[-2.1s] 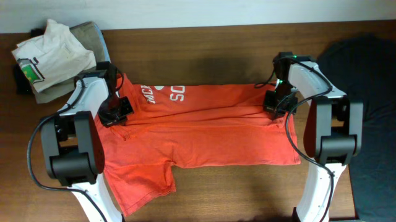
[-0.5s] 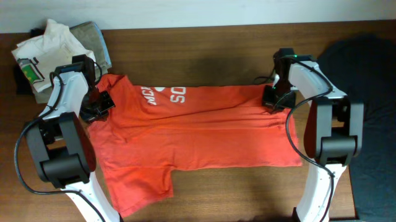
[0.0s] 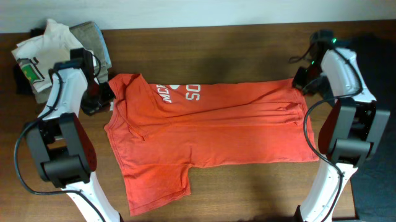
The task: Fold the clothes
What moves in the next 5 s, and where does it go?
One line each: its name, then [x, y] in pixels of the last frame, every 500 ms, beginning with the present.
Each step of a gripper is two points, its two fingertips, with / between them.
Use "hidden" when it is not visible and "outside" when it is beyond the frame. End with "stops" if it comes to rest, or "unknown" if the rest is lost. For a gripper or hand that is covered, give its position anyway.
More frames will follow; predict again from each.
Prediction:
red T-shirt with white lettering: [197, 133] [197, 133] [193, 132] [189, 131] [184, 129] stops
robot's left gripper: [108, 110]/[108, 110] [142, 108]/[142, 108] [131, 116]/[131, 116] [110, 117]/[110, 117] [87, 101]/[91, 99] [87, 85]/[93, 83] [92, 112]/[99, 109] [112, 178]/[141, 164] [117, 201]/[144, 183] [125, 195]/[149, 176] [138, 184]/[138, 184]
robot's right gripper: [303, 92]/[303, 92] [301, 83]/[301, 83] [289, 109]/[289, 109] [291, 105]/[291, 105] [308, 69]/[309, 70] [329, 59]/[331, 60] [299, 86]/[334, 97] [287, 99]/[320, 109] [285, 99]/[318, 109] [284, 102]/[316, 113] [283, 102]/[315, 113]

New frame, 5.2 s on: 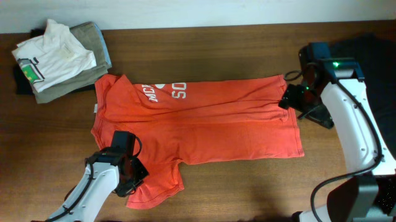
red T-shirt with white lettering: [184, 128] [184, 128] [184, 128] [184, 128] [189, 117] [189, 105] stops
robot's left gripper: [138, 184]/[138, 184] [138, 183]/[138, 183] [139, 183]/[139, 183] [146, 180]/[146, 180] [130, 135]/[130, 135] [122, 108]/[122, 108] [124, 103]/[124, 103] [122, 100]/[122, 100] [107, 103]/[119, 94] [132, 95]/[132, 95] [152, 111]/[152, 111]
robot's right gripper: [290, 109]/[320, 124] [291, 141]/[309, 155] [290, 147]/[299, 155] [293, 150]/[293, 151] [295, 126]/[295, 126] [294, 111]/[294, 111] [294, 95]/[294, 95] [286, 87]/[286, 88] [281, 79]/[297, 95] [291, 76]/[291, 76] [260, 87]/[260, 87]

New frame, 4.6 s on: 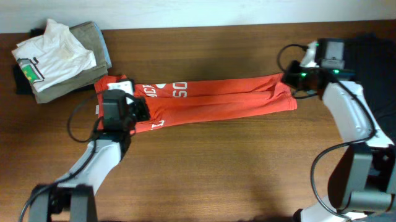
red T-shirt with white lettering: [190, 102] [189, 102] [186, 102] [180, 102] [179, 103] [178, 103] [181, 103] [192, 103] [188, 104] [186, 104] [184, 104]
robot's left gripper: [142, 100]/[142, 100] [150, 111]/[150, 111] [142, 109]/[142, 109] [107, 105]/[126, 99] [122, 124]/[149, 118] stops
robot's right gripper: [279, 75]/[279, 75] [263, 91]/[263, 91] [284, 100]/[284, 100] [296, 76]/[322, 90] [283, 87]/[304, 95] [268, 93]/[285, 100] [263, 104]/[263, 104] [293, 95]/[294, 95] [244, 95]/[245, 95] [216, 100]/[217, 100] [207, 99]/[222, 99]

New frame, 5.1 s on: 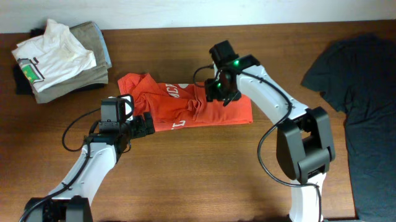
red T-shirt with white lettering: [184, 104] [184, 104] [184, 104] [184, 104] [182, 104] [180, 105] [180, 105] [180, 105] [180, 105] [178, 106] [175, 106]
robot's left gripper: [124, 126]/[150, 119] [124, 126]/[150, 119] [124, 126]/[150, 120] [124, 126]/[150, 120] [124, 126]/[150, 120] [122, 128]/[149, 121] [100, 103]/[128, 96] [109, 97]/[134, 91] [114, 112]/[136, 105] [128, 110]/[145, 100] [139, 108]/[139, 108]
robot's right gripper: [208, 96]/[223, 96] [200, 106]/[201, 106] [192, 121]/[192, 121] [208, 95]/[211, 95] [196, 113]/[196, 113] [224, 83]/[246, 89] [311, 72]/[334, 91] [318, 73]/[340, 93] stops

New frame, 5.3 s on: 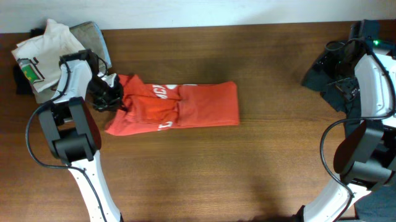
red T-shirt with white lettering: [173, 106] [179, 106] [187, 106] [194, 106] [200, 106] [204, 105] stops
robot's left gripper: [125, 111]/[125, 111] [125, 96]/[126, 96] [175, 98]/[175, 98] [177, 92]/[177, 92] [202, 91]/[202, 91] [213, 98]/[215, 98] [228, 107]/[241, 114] [204, 72]/[233, 84] [217, 87]/[242, 93] [227, 81]/[243, 84] [238, 82]/[244, 83]

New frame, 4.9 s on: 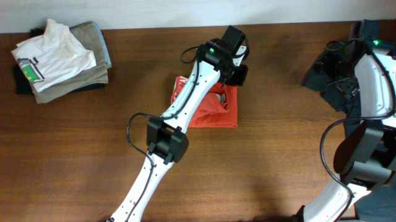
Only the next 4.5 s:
robot's left gripper: [239, 81]/[240, 81] [219, 82]/[233, 86] [219, 84]/[233, 87] [222, 82]/[231, 84] [229, 81]/[229, 81] [241, 89]/[241, 89] [228, 82]/[254, 91] [198, 72]/[229, 81] [201, 98]/[228, 107] [217, 103]/[217, 103]

